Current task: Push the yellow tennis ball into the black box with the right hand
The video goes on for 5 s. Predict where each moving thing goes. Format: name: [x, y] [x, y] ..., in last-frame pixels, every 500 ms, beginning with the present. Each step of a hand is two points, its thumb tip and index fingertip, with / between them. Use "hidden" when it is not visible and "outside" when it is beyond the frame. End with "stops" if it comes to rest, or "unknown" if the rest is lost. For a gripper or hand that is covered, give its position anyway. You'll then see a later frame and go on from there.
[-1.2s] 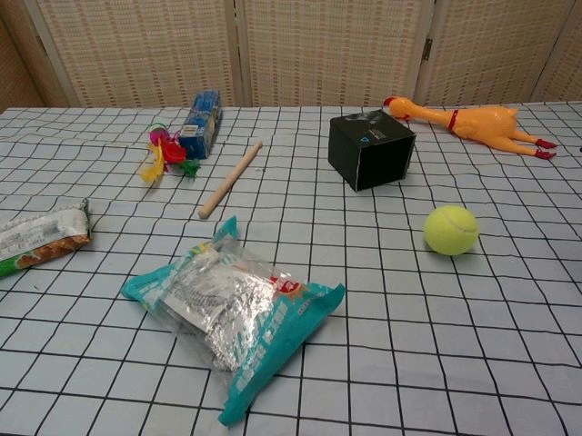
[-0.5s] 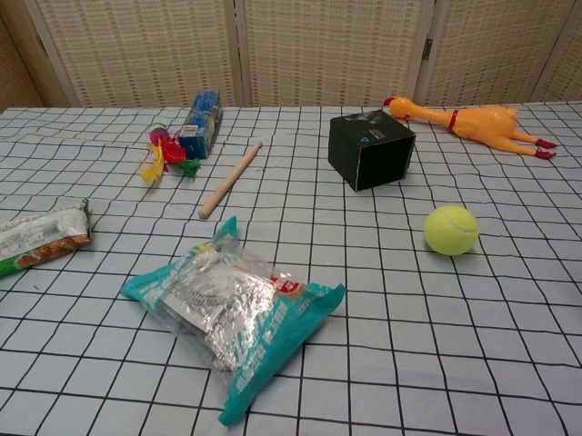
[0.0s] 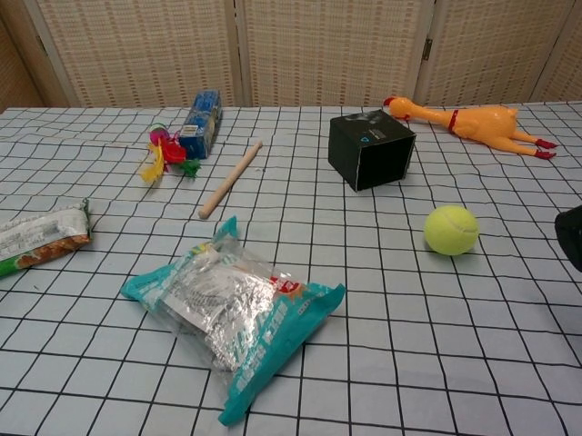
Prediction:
yellow tennis ball: [451, 230] [451, 230] [451, 230] [446, 223] [432, 210] [420, 207] [411, 206] [407, 197] [399, 184] [393, 175] [387, 171]
right robot hand: [580, 276]/[580, 271] [516, 280]/[503, 274] [497, 278]/[485, 272] [480, 266]/[470, 260] [476, 246]/[467, 242] [463, 244]/[454, 239] [441, 256]/[432, 250] [420, 246]/[411, 240] [415, 228]/[406, 222] [415, 215]/[404, 209] [399, 218]/[392, 193]

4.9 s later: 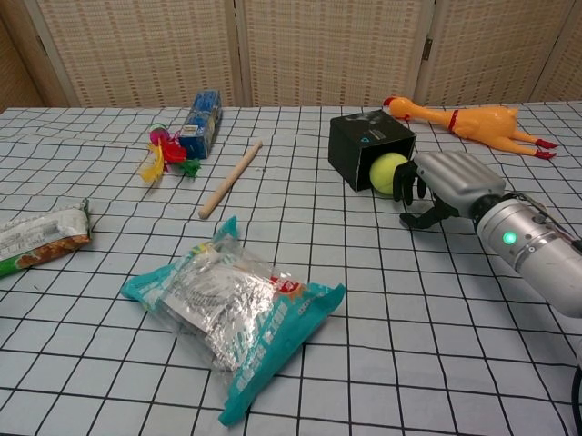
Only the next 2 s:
yellow tennis ball: [390, 173] [374, 160] [362, 153] stops
right robot hand: [401, 217]/[397, 200] [393, 222]/[374, 166] [391, 225]/[371, 153] [415, 218]/[391, 150] outside

